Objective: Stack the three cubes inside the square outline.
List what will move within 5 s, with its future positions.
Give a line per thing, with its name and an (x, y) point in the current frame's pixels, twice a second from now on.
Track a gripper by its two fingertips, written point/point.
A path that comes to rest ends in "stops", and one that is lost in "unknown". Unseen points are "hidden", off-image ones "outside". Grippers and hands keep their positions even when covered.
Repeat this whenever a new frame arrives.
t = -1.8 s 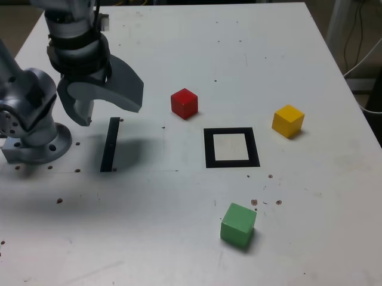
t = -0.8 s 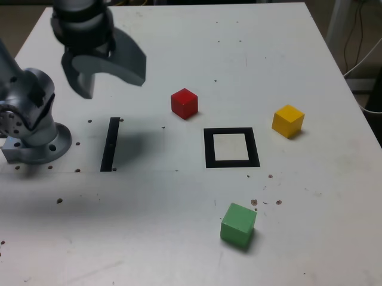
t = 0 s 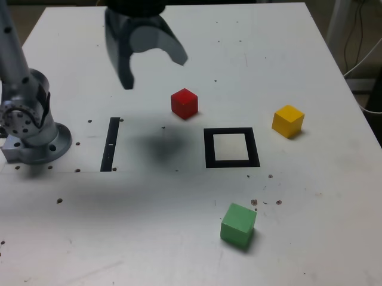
red cube: (184, 104) (184, 104) (184, 104) (185, 104) (186, 104) (188, 104) (191, 108) (206, 120) (222, 132) (227, 136) (230, 138)
gripper: (177, 76)/(128, 81) (200, 93)/(160, 99) (201, 94)/(165, 100) (205, 102)/(173, 108) (193, 106)/(174, 110) (191, 110)/(179, 112) (197, 114)/(182, 114) (212, 131)/(197, 129) (230, 137)/(214, 136) (230, 142)/(215, 140) (236, 143)/(219, 141)

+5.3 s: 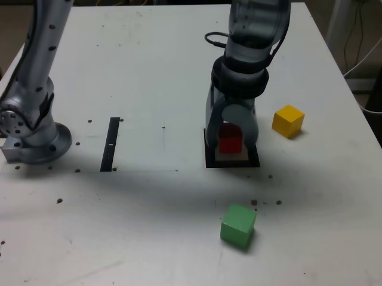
yellow cube: (288, 121) (288, 121) (288, 121) (288, 121) (288, 121) (288, 121) (285, 121) (281, 120) (272, 119) (244, 114) (222, 112)
gripper: (254, 146)/(219, 141) (264, 145)/(214, 138) (246, 112)/(194, 100) (286, 112)/(239, 85) (312, 121)/(271, 92) (308, 139)/(272, 110) (295, 133)/(270, 113) (286, 127)/(272, 117) (281, 124)/(272, 117) (255, 89)/(243, 84) (225, 116)/(212, 113)

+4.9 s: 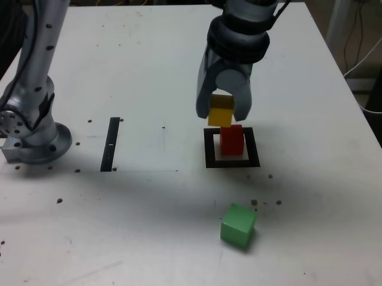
yellow cube: (221, 111) (226, 116) (231, 122) (232, 123) (232, 123) hidden hidden hidden (232, 123) stops
gripper: (223, 114)/(210, 111) (230, 120)/(217, 118) (234, 126)/(221, 124) (266, 131)/(219, 123) (269, 111)/(211, 104) (274, 182)/(203, 167) (274, 228)/(208, 205) (268, 244)/(212, 222) (245, 235)/(220, 225) (242, 232)/(226, 226) (242, 222)/(228, 217)

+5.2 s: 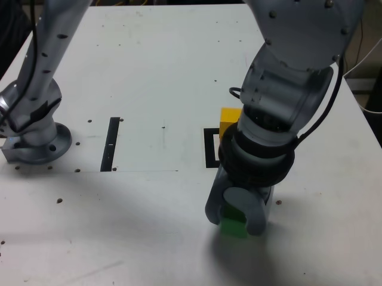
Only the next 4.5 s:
green cube: (236, 217) (232, 168) (227, 107) (226, 95) (230, 99) (233, 103) (235, 106) stops
gripper: (242, 220)/(228, 215) (240, 175)/(226, 171) (234, 111)/(221, 107) (231, 97)/(219, 94) (235, 101)/(222, 98) (241, 109)/(225, 106) (279, 112)/(222, 102) (261, 84)/(201, 79) (175, 103)/(118, 90) (160, 136)/(109, 125)

